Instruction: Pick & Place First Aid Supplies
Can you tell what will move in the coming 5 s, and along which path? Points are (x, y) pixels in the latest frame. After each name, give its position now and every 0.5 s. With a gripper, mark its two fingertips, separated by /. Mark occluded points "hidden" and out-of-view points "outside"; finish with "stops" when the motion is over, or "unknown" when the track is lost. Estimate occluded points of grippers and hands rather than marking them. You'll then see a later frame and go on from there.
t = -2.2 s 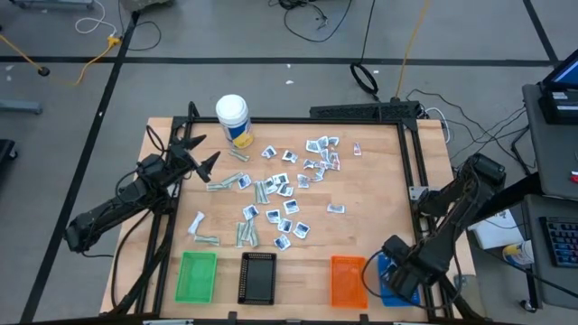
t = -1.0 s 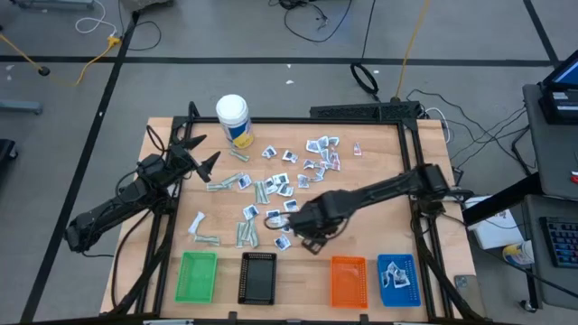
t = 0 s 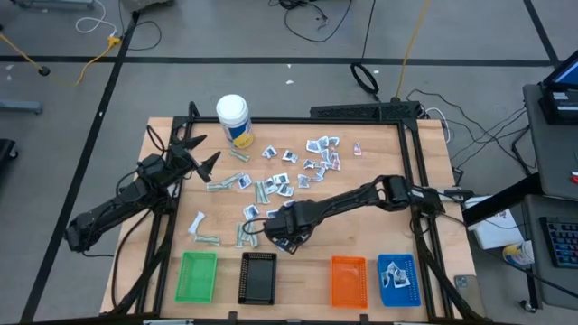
robot's right gripper: (300, 231)/(306, 221) (304, 229)/(307, 223) (309, 222)/(309, 222) (321, 217)/(321, 217) (364, 243)/(364, 243) (396, 259)/(396, 259) (401, 272)/(401, 272) (399, 273)/(402, 270) (398, 264)/(407, 256) (372, 238)/(381, 231) (358, 188)/(367, 185)

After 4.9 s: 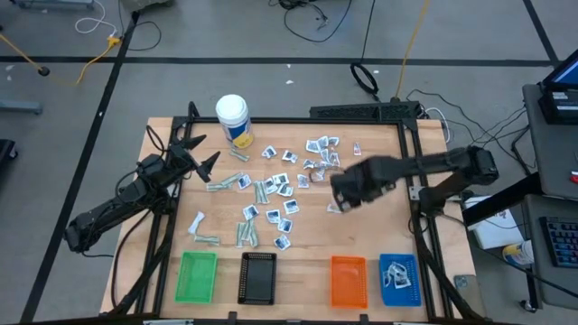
robot's right gripper: (359, 198)/(368, 194) (359, 151)/(367, 150) (359, 134)/(367, 133) (357, 145)/(364, 144) (355, 150)/(362, 148) (360, 151)/(360, 151) (368, 150)/(368, 150) (362, 167)/(362, 167) (357, 209)/(357, 209) (363, 248)/(363, 248) (350, 271)/(350, 271)

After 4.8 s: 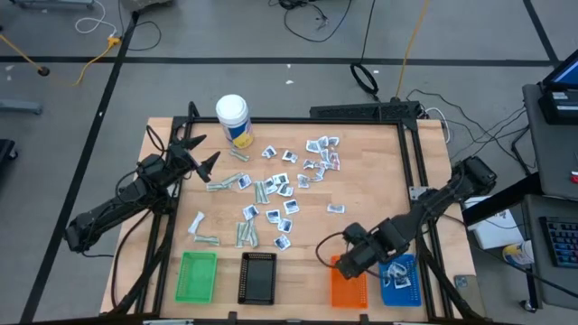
small red and white sachet: hidden (341, 266) hidden hidden hidden (347, 281) stops
robot's right gripper: (356, 262)/(356, 262) (345, 283)/(345, 283) (347, 284)/(349, 282) (342, 281)/(349, 269) (342, 263)/(343, 249) (338, 222)/(338, 209) (337, 201)/(339, 189) (340, 208)/(340, 197) (337, 210)/(336, 199) (336, 207)/(336, 207) (337, 206)/(337, 206)

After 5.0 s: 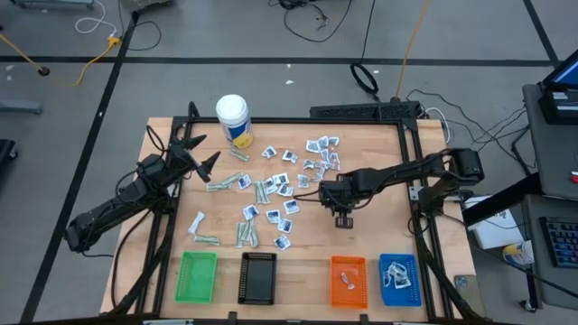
robot's right gripper: (337, 206)/(337, 206) (340, 200)/(340, 200) (342, 219)/(342, 219) (351, 257)/(351, 257) (351, 271)/(351, 271) (350, 275)/(350, 275) (347, 282)/(350, 273) (340, 270)/(340, 259) (332, 249)/(328, 238) (322, 203)/(320, 193) (318, 170)/(317, 160)

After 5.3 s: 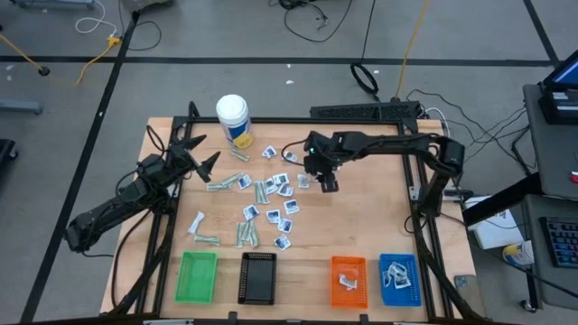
robot's right gripper: (315, 177)/(314, 168) (313, 184)/(312, 175) (312, 181)/(311, 179) (314, 179)/(314, 178) (323, 181)/(323, 181) (328, 217)/(328, 217) (342, 255)/(342, 255) (345, 274)/(345, 274) (343, 280)/(343, 280) (341, 286)/(344, 275) (337, 268)/(337, 255)

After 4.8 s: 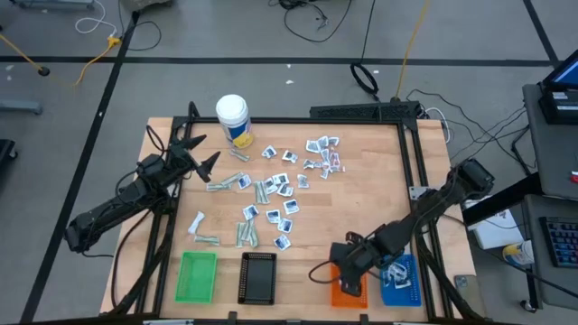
small red and white sachet: (337, 169) (337, 169) (337, 169) (337, 169) (337, 169) (337, 169) hidden hidden hidden hidden (350, 237)
robot's right gripper: (338, 278)/(340, 265) (335, 246)/(336, 233) (335, 200)/(337, 188) (342, 167)/(345, 157) (341, 169)/(343, 158) (340, 173)/(342, 163) (342, 168)/(342, 168) (345, 168)/(345, 167) (359, 175)/(359, 175) (358, 214)/(358, 214) (353, 254)/(353, 254)

